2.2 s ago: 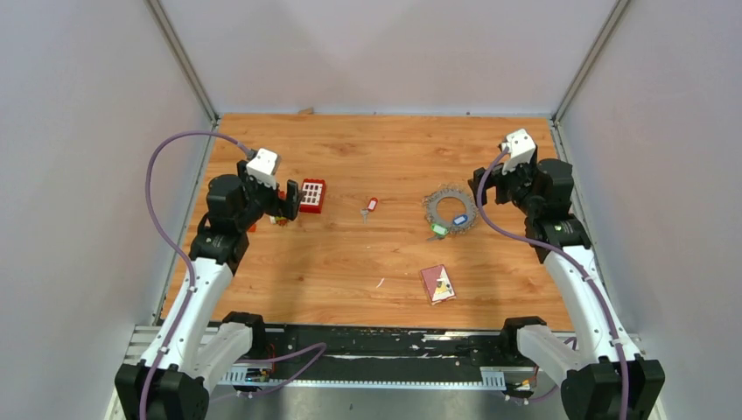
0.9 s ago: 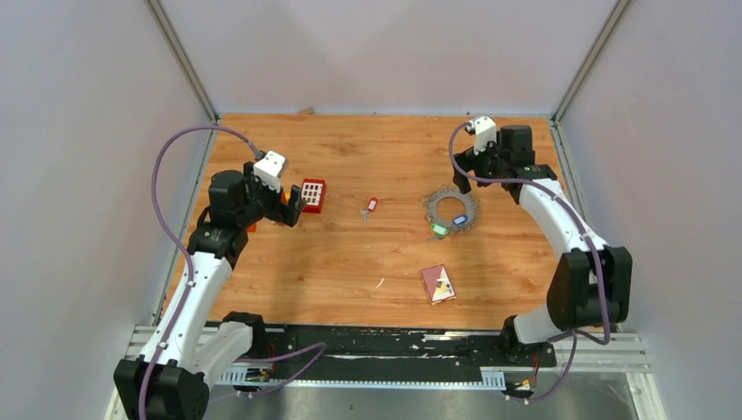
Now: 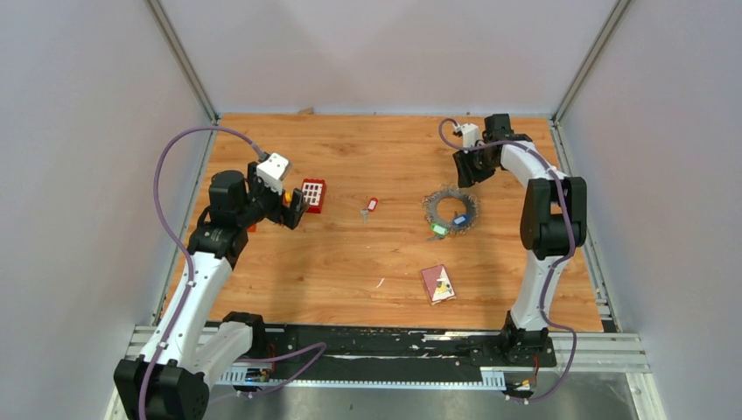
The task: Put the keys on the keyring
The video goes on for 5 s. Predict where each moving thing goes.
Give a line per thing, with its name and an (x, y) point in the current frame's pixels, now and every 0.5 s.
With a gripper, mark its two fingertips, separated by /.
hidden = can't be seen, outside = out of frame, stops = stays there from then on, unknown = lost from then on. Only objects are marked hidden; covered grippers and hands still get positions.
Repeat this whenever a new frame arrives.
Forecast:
large metal keyring: (450, 210) (450, 210) (450, 210) (450, 210) (450, 210) (450, 208) (434, 199) (411, 201) (393, 224) (389, 232) (395, 233)
key with green tag: (438, 231) (438, 231) (438, 231) (438, 231) (438, 231) (437, 231) (423, 214) (407, 209) (402, 229) hidden (387, 247)
key with blue tag: (460, 219) (460, 219) (460, 219) (460, 219) (460, 219) (459, 218) (436, 205) (414, 194) hidden hidden hidden
robot's left gripper: (280, 187)/(307, 203) (281, 187)/(308, 204) (281, 187)/(308, 204) (281, 187)/(308, 204) (281, 187)/(308, 204) (282, 186)/(308, 203) (290, 176)/(314, 195) (337, 175)/(352, 203) (373, 180)/(377, 202) (389, 193)/(389, 203) (395, 205)/(395, 212)
robot's right gripper: (461, 185)/(469, 181) (460, 186)/(465, 184) (460, 189)/(463, 187) (460, 188)/(462, 187) (460, 190)/(461, 189) (460, 188)/(460, 188) (450, 165)/(451, 165) (408, 187)/(409, 186) (395, 202)/(395, 201) (396, 210)/(396, 209) (396, 215)/(396, 214)

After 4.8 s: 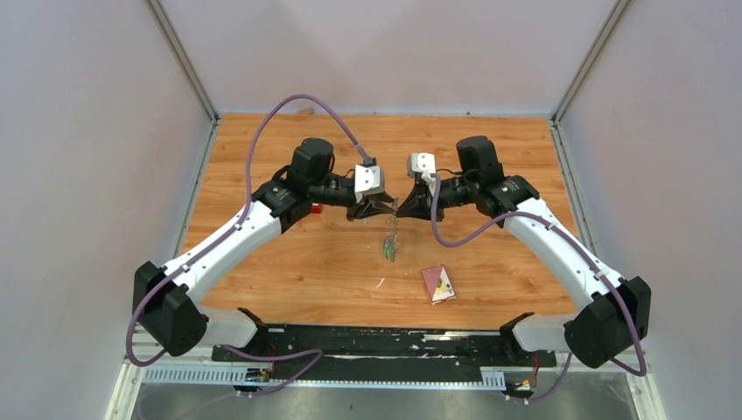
large metal keyring: (393, 231) (397, 233) (399, 231) (400, 231) (400, 233) (403, 235) (403, 237) (403, 238) (397, 243) (392, 243) (373, 258)
robot's left gripper: (394, 203)/(394, 210) (395, 208)/(395, 213) (395, 210)/(395, 213) (396, 212)/(397, 213) (397, 211)/(397, 215) (399, 218)/(399, 218) (402, 218)/(402, 218) (401, 218)/(401, 218) (398, 220)/(398, 220) (396, 219)/(396, 219) (387, 217)/(388, 218)

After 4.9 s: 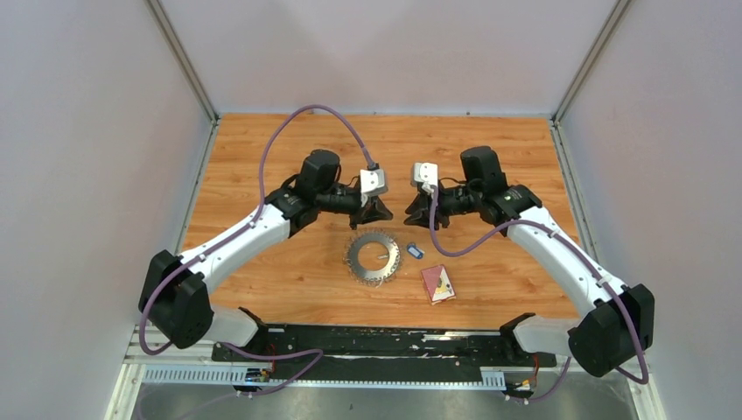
robot's left gripper: (392, 217)/(392, 217) (352, 234)/(352, 249) (342, 251)/(341, 259) (344, 252)/(344, 257) (349, 247)/(349, 250) (348, 247)/(348, 252) (342, 246)/(342, 252) (345, 251)/(346, 256) (346, 254)/(347, 257) (349, 254)/(349, 254) (355, 243)/(355, 243)
robot's right gripper: (404, 222)/(404, 214) (407, 228)/(408, 220) (407, 230)/(408, 224) (408, 233)/(408, 226) (408, 234)/(408, 228) stops

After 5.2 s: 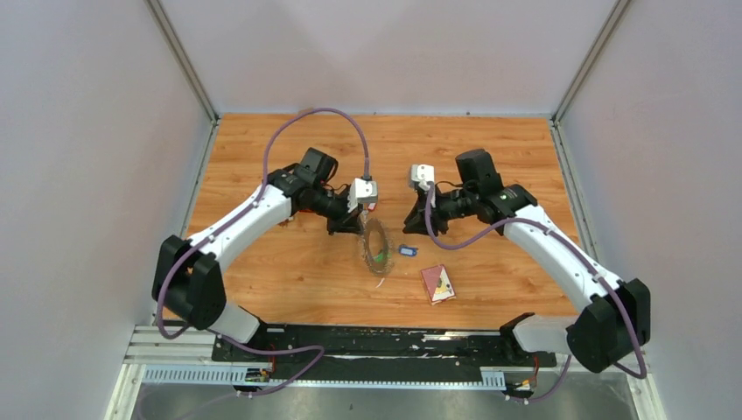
large metal keyring: (376, 246) (388, 232) (396, 240) (397, 242) (386, 244) (388, 248) (388, 250) (388, 251) (387, 251) (388, 245) (389, 233)
key with green tag: (379, 256) hidden (394, 251) hidden (368, 253) hidden hidden hidden hidden (387, 258) (393, 246)
key with blue tag: (407, 251) (377, 245) hidden hidden (362, 248) hidden (384, 262) (380, 255) (379, 256) (379, 253) (382, 250)
robot's left gripper: (363, 233)/(363, 233) (383, 209)/(383, 209) (387, 216)/(387, 216) (388, 218)/(388, 218) (387, 221)/(387, 221) (384, 228)/(384, 228) (385, 229)/(385, 229) (386, 227)/(386, 227) (385, 229)/(385, 229) (384, 215)/(384, 237) (381, 217)/(382, 232)
robot's right gripper: (403, 231)/(403, 225) (396, 222)/(396, 211) (391, 221)/(390, 212) (388, 220)/(388, 217) (388, 222)/(388, 219) (389, 223)/(389, 219) (388, 228)/(387, 222) (387, 230)/(386, 227) (386, 229)/(386, 228) (389, 222)/(389, 222) (392, 217)/(393, 217)

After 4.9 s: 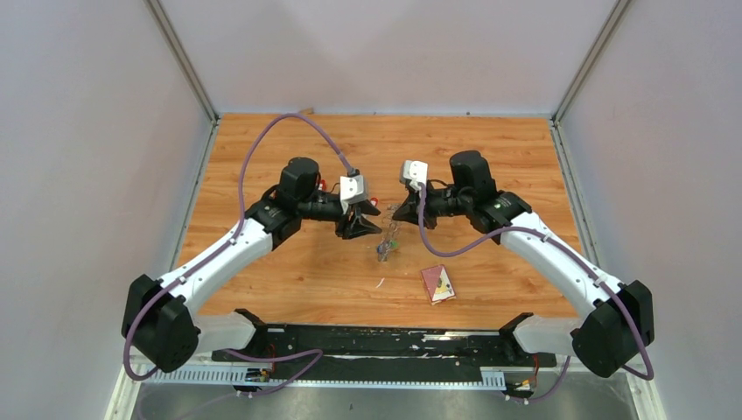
large metal keyring: (388, 233) (390, 234) (390, 234) (391, 234) (392, 239) (393, 247) (394, 248) (394, 247) (394, 246) (393, 244) (390, 238)
robot's left gripper: (380, 215)/(382, 231) (385, 221)/(385, 231) (390, 229)/(388, 240) (385, 229)/(382, 245) (379, 218)/(377, 236) (388, 219)/(387, 229) (390, 228)/(389, 235) (392, 226)/(391, 233) (393, 226)/(393, 230) (395, 227)/(395, 227) (390, 221)/(390, 221)

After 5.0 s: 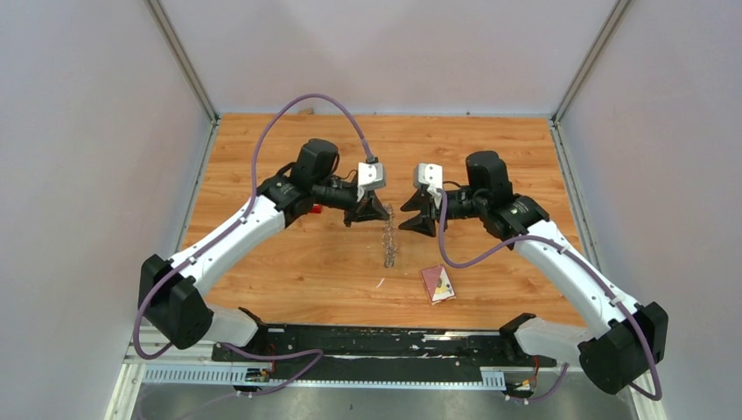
large metal keyring: (390, 238) (378, 240) (379, 234) (358, 235) (356, 231) (374, 234) (378, 243) (378, 244) (386, 241) (381, 233) (381, 236)
key with blue tag: hidden hidden hidden hidden (345, 242) hidden (363, 256) hidden hidden hidden hidden
robot's left gripper: (389, 218)/(389, 218) (378, 221)/(378, 221) (374, 216)/(374, 216) (355, 215)/(355, 215) (349, 210)/(349, 210) (371, 211)/(371, 211) (380, 219)/(380, 219) (381, 221)/(381, 221) (383, 223)/(383, 223) (376, 214)/(376, 214) (374, 215)/(374, 215)
robot's right gripper: (398, 226)/(399, 211) (399, 223)/(400, 204) (393, 223)/(395, 209) (398, 220)/(400, 208) (399, 221)/(401, 209) (400, 224)/(401, 212) (394, 219)/(394, 212) (388, 225)/(387, 217) (388, 225)/(386, 217) (389, 212)/(388, 205) (382, 211)/(380, 204)

